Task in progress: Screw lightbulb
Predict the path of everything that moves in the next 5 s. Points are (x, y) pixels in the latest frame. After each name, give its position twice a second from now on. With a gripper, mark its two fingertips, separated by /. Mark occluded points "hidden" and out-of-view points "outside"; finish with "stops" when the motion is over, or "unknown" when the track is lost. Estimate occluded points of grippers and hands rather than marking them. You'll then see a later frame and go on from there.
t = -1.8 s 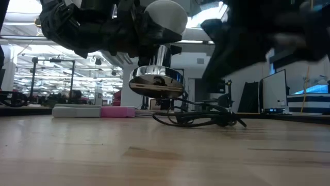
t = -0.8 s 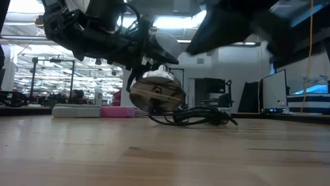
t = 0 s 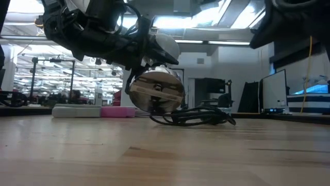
white light bulb: (161, 51) (161, 51) (161, 46) (161, 40) (162, 33) (163, 25) (163, 9) hidden hidden hidden hidden
chrome lamp base: (157, 90) (157, 90) (159, 84) (162, 75) (165, 68) (170, 69) (179, 67) (167, 36) (155, 6) (146, 2) (137, 1)
bundled black power cord: (194, 116) (194, 116) (195, 115) (198, 115) (201, 114) (204, 114) (206, 113) (184, 109) (162, 104) (155, 104) (141, 102)
robot's left gripper: (174, 74)/(178, 63) (173, 74)/(178, 64) (173, 74)/(178, 63) (178, 62)/(181, 49) (179, 55)/(182, 42) (181, 47)/(182, 35) (180, 37)/(175, 24) outside outside outside outside
robot's right gripper: (252, 46)/(252, 46) (222, 60)/(218, 54) (180, 46)/(171, 40) (173, 49)/(166, 43) (167, 50)/(165, 46) (174, 56)/(171, 53) (191, 60)/(185, 55) (179, 40)/(174, 33) outside outside outside

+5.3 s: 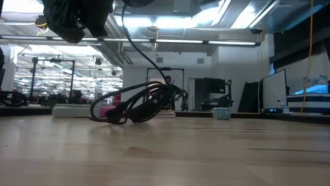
chrome lamp base: (138, 1) (137, 1) (134, 1) (131, 1) (140, 1) (153, 6) (165, 13) (169, 20) (170, 19) (172, 18) (175, 15)
bundled black power cord: (137, 103) (122, 105) (99, 106) (76, 106) (79, 106) (94, 106) (111, 105) (122, 104) (129, 102) (128, 102) (133, 98)
robot's left gripper: outside outside outside outside outside outside outside (171, 17)/(171, 5) (170, 15)/(169, 2) stops
robot's right gripper: outside outside outside (163, 25)/(163, 25) (176, 27)/(176, 27) outside outside outside (178, 6)/outside (177, 2)/outside outside

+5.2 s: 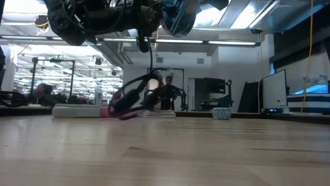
white light bulb: hidden hidden hidden hidden hidden hidden (157, 12) (160, 21) (169, 33) (180, 40) (178, 43)
chrome lamp base: (176, 14) (169, 14) (168, 11) (158, 10) (139, 9) (127, 17) (139, 60) (149, 75) (162, 81) (178, 81) (181, 82)
bundled black power cord: (135, 96) (126, 99) (130, 102) (117, 105) (87, 109) (62, 112) (58, 113) (58, 113) (69, 113) (90, 115) (100, 115)
robot's left gripper: (170, 14)/(169, 1) (167, 3)/outside outside outside outside outside (175, 37)/(171, 25) (176, 45)/(175, 37) (180, 63)/(182, 57) (195, 62)/(200, 52) (193, 65)/(198, 55)
robot's right gripper: outside (175, 0)/(175, 0) outside (188, 7)/(188, 7) (193, 23)/(193, 23) (213, 45)/(212, 45) (255, 78)/(255, 78) (274, 70)/(273, 69) (248, 51)/(248, 51) (237, 51)/(232, 50) (204, 31)/(201, 26)

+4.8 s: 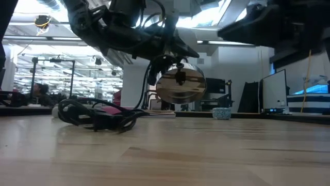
white light bulb: (178, 43) (178, 42) (180, 38) (182, 32) (184, 26) (185, 20) (186, 14) (185, 12) (185, 15) (180, 8) (180, 9)
chrome lamp base: (181, 82) (181, 81) (183, 79) (184, 76) (184, 76) (188, 78) (195, 76) (196, 75) (197, 77) (188, 71) (186, 72)
bundled black power cord: (100, 115) (101, 115) (102, 115) (104, 115) (106, 116) (112, 116) (127, 117) (147, 118) (174, 118) (185, 125) (211, 129)
robot's left gripper: (193, 65)/(198, 55) (194, 63)/(199, 54) (196, 58)/(201, 48) (197, 55)/(202, 45) (202, 49)/(204, 41) (202, 45)/(201, 37) (202, 48)/(200, 41) (202, 42)/(200, 35) (202, 42)/(200, 35) (203, 41)/(200, 33) (200, 32)/(194, 22)
robot's right gripper: (223, 37)/(218, 34) (182, 56)/(179, 48) (169, 59)/(167, 52) (170, 59)/(169, 58) (175, 64)/(174, 63) (197, 79)/(197, 79) (217, 71)/(216, 71) (226, 75)/(226, 74) (226, 78)/(225, 78) (233, 84)/(232, 83) (232, 89)/(232, 89)

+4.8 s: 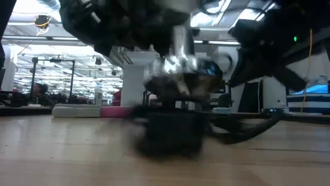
white light bulb: (178, 4) (183, 17) (185, 37) (184, 52) (185, 54) (185, 52) (184, 47) (183, 41) (181, 35) (179, 28) (181, 9)
chrome lamp base: (183, 68) (190, 79) (186, 95) (179, 107) (179, 108) (178, 109) (177, 110) (176, 110) (174, 108) (172, 106) (158, 87)
bundled black power cord: (192, 129) (240, 130) (247, 125) (233, 119) (230, 119) (228, 118) (238, 120) (254, 120) (255, 120) (254, 119) (239, 116)
robot's left gripper: (198, 36)/(192, 26) (201, 35)/(197, 26) (191, 79)/(192, 74) (190, 80)/(192, 78) (191, 80)/(192, 76) (191, 80)/(191, 77) (191, 78)/(190, 75) (190, 77)/(187, 72) (190, 75)/(185, 69) (188, 66)/(179, 56) (185, 37)/(170, 22)
robot's right gripper: (232, 86)/(232, 86) (238, 97)/(238, 96) (233, 95)/(233, 95) (220, 85)/(214, 81) (212, 112)/(205, 106) (211, 128)/(210, 126) (216, 129)/(215, 128) (213, 125)/(212, 125) (208, 118)/(207, 117) (198, 115)/(197, 114) (182, 102)/(182, 101)

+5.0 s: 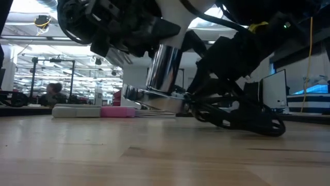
white light bulb: (181, 9) (183, 11) (182, 11) (179, 12) (182, 18) (183, 19) (179, 12) (184, 26) (188, 35) (186, 41) (184, 48)
chrome lamp base: (158, 87) (157, 88) (158, 88) (165, 89) (172, 92) (168, 92) (152, 89) (171, 94) (183, 98) (181, 103) (176, 108)
bundled black power cord: (239, 116) (239, 116) (249, 118) (264, 121) (258, 120) (245, 119) (213, 118) (248, 119) (263, 119) (249, 118) (241, 117)
robot's left gripper: (185, 37)/(170, 22) (186, 39)/(172, 25) (191, 46)/(180, 34) (193, 49)/(185, 38) (196, 58)/(190, 49) (196, 55)/(190, 45) (190, 44)/(179, 28) (197, 53)/(192, 41) (197, 66)/(199, 59) (193, 74)/(196, 68) (189, 80)/(193, 71)
robot's right gripper: (182, 102)/(182, 101) (179, 101)/(177, 98) (186, 105)/(179, 95) (218, 98)/(207, 93) (272, 97)/(250, 97) (257, 123)/(239, 116) (218, 119)/(209, 110) (244, 120)/(233, 111) (314, 116)/(296, 109) (304, 78)/(289, 72) (296, 76)/(281, 70)

